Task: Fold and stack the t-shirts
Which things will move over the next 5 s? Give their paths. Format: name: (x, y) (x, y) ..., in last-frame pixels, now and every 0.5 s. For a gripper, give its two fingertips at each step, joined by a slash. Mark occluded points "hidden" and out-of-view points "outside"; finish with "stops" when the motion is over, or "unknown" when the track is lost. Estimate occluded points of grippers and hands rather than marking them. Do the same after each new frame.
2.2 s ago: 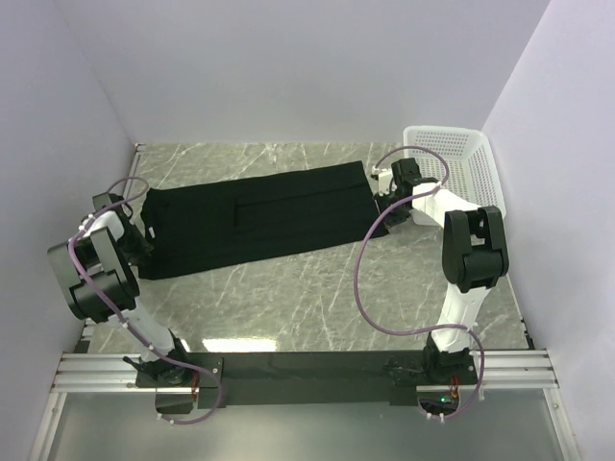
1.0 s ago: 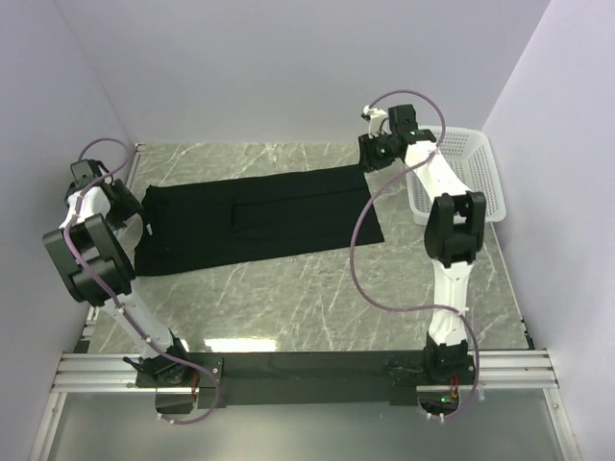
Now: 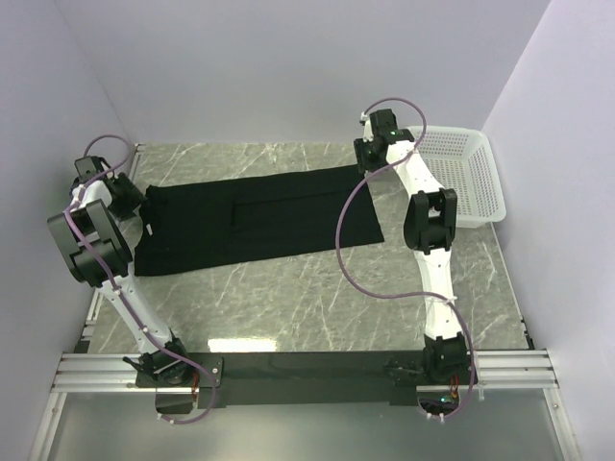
robot's left gripper: (136, 214)/(148, 203) (137, 212)/(149, 202) (137, 203)/(148, 192) (146, 199)/(151, 194) (146, 198)/(146, 198) (142, 199)/(142, 199) (139, 197)/(142, 195) (135, 194)/(141, 190) (135, 173)/(141, 169) (150, 186)/(153, 183) (152, 184)/(152, 184)
robot's right gripper: (358, 175)/(370, 173) (359, 183)/(369, 182) (360, 184)/(364, 184) (361, 185)/(362, 185) (362, 185)/(362, 185) (363, 186)/(363, 186) (364, 186)/(364, 186) (363, 186)/(368, 185) (358, 170)/(371, 167) (357, 173)/(369, 171) (358, 178)/(369, 177)

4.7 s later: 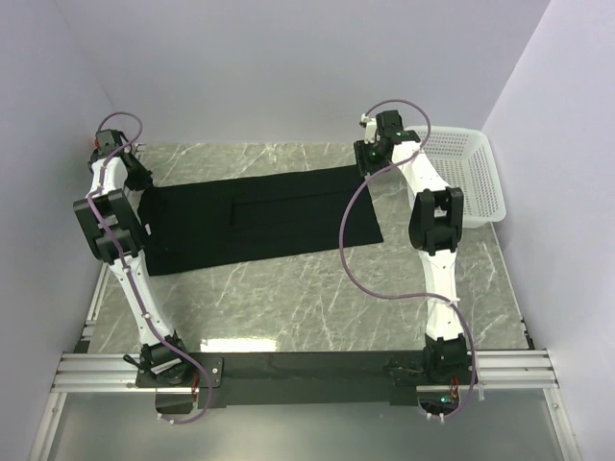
robot's left gripper: (151, 185)/(153, 184) (153, 184)/(153, 184) (149, 189)/(149, 189) (142, 188)/(142, 188) (138, 194)/(142, 188) (110, 184)/(118, 176) (130, 242)/(141, 224) (134, 260)/(143, 232) (136, 268)/(143, 240) (138, 270)/(144, 242) (141, 274)/(146, 246)
robot's right gripper: (357, 177)/(369, 174) (358, 180)/(369, 179) (362, 187)/(367, 186) (363, 187)/(367, 187) (362, 188)/(368, 187) (360, 188)/(372, 185) (361, 197)/(367, 183) (377, 254)/(372, 239) (372, 244)/(369, 230) (370, 242)/(369, 236) (376, 259)/(376, 259)

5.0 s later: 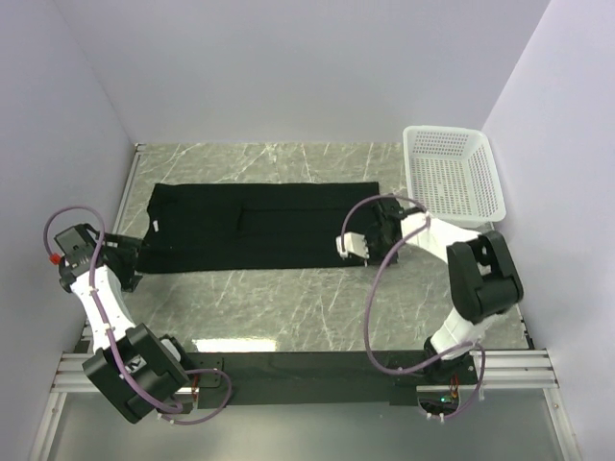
black t-shirt: (266, 227) (279, 249) (279, 249) (279, 249) (279, 249) (279, 249) (277, 247) (270, 239) (266, 234) stops
robot's left gripper: (140, 274)/(146, 246) (149, 274)/(155, 246) (155, 270)/(162, 245) (163, 198)/(177, 185) (174, 192)/(189, 184) (177, 195)/(186, 191) (183, 192)/(183, 192) (181, 177)/(181, 177) (173, 161)/(183, 153) (133, 152)/(154, 137) (134, 226)/(154, 206)
robot's right gripper: (377, 263)/(377, 263) (377, 324)/(373, 312) (345, 256)/(349, 242) (335, 235)/(342, 227) (345, 229)/(353, 222) (345, 228)/(354, 221) (349, 224)/(358, 218) (351, 222)/(360, 216) (357, 218)/(367, 211) (346, 196)/(354, 186) (300, 197)/(311, 189)

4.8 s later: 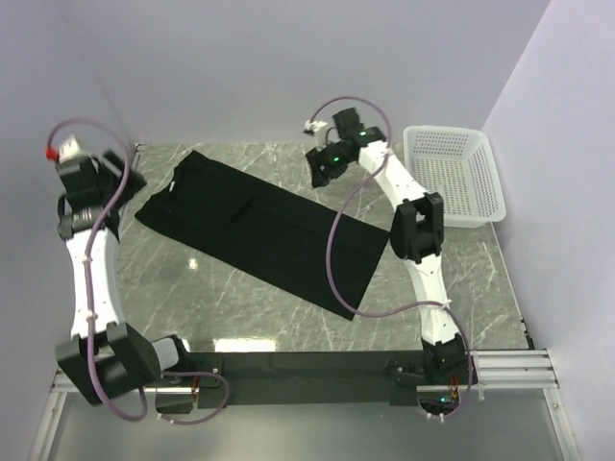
black t-shirt: (265, 233) (265, 233) (265, 233) (265, 233) (265, 233) (278, 230) (295, 225) (293, 225) (280, 223) (267, 222) (260, 222)
robot's left gripper: (120, 192)/(142, 174) (139, 230)/(158, 210) (145, 237)/(163, 216) (145, 237)/(163, 216) (145, 237)/(163, 217) (150, 241)/(167, 221) (171, 252)/(181, 233) (183, 233)/(190, 219) (181, 214)/(181, 214) (153, 195)/(153, 195) (150, 208)/(162, 191)
robot's right gripper: (312, 187)/(322, 178) (310, 198)/(321, 188) (315, 207)/(325, 197) (316, 214)/(322, 207) (320, 211)/(320, 211) (336, 204)/(336, 204) (345, 205)/(353, 202) (343, 183)/(355, 176) (345, 190)/(357, 184) (348, 194)/(361, 187) (357, 212)/(367, 200)

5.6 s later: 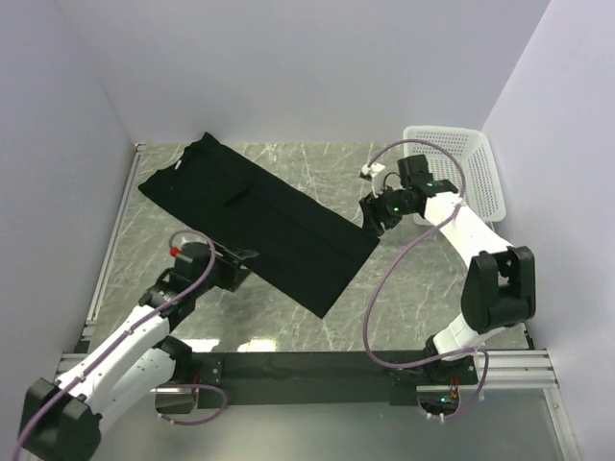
black t-shirt: (260, 222) (260, 222) (260, 222) (256, 229) (250, 239) (246, 249) stops
robot's left gripper: (251, 270)/(256, 254) (290, 303)/(298, 286) (305, 310)/(311, 299) (309, 308)/(309, 308) (268, 336)/(268, 336) (241, 356)/(249, 343) (235, 332)/(252, 308) (240, 356)/(256, 334) (242, 368)/(255, 352) (250, 366)/(257, 358) (256, 356)/(256, 356)
robot's right gripper: (363, 232)/(374, 221) (374, 234)/(386, 225) (380, 240)/(393, 231) (382, 240)/(395, 230) (381, 244)/(392, 234) (372, 264)/(377, 247) (371, 301)/(357, 279) (363, 310)/(346, 293) (351, 312)/(335, 295) (350, 312)/(334, 294) (350, 318)/(332, 303)

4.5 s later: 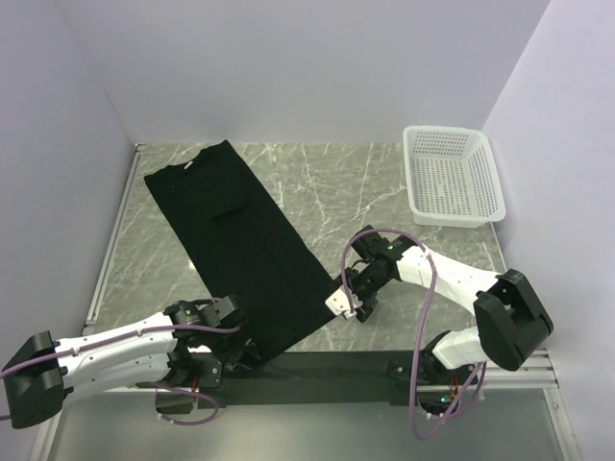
black t-shirt: (245, 251) (244, 250) (242, 249) (241, 248) (236, 242) (233, 231) (231, 225) (227, 221) (224, 220) stops
robot's left gripper: (250, 366)/(257, 358) (256, 356)/(256, 356) (256, 352)/(256, 352) (256, 352)/(256, 352) (255, 339)/(255, 339) (241, 316)/(241, 316) (228, 274)/(228, 274) (209, 247)/(209, 247) (192, 253)/(192, 253) (188, 249)/(188, 249) (187, 245)/(187, 245)
robot's right gripper: (350, 312)/(334, 294) (350, 318)/(332, 303) (341, 318)/(329, 308) (328, 308)/(328, 308) (320, 288)/(320, 288) (306, 259)/(306, 259) (299, 244)/(299, 244) (275, 218)/(275, 218) (264, 204)/(264, 204) (258, 196)/(258, 196) (257, 192)/(257, 192)

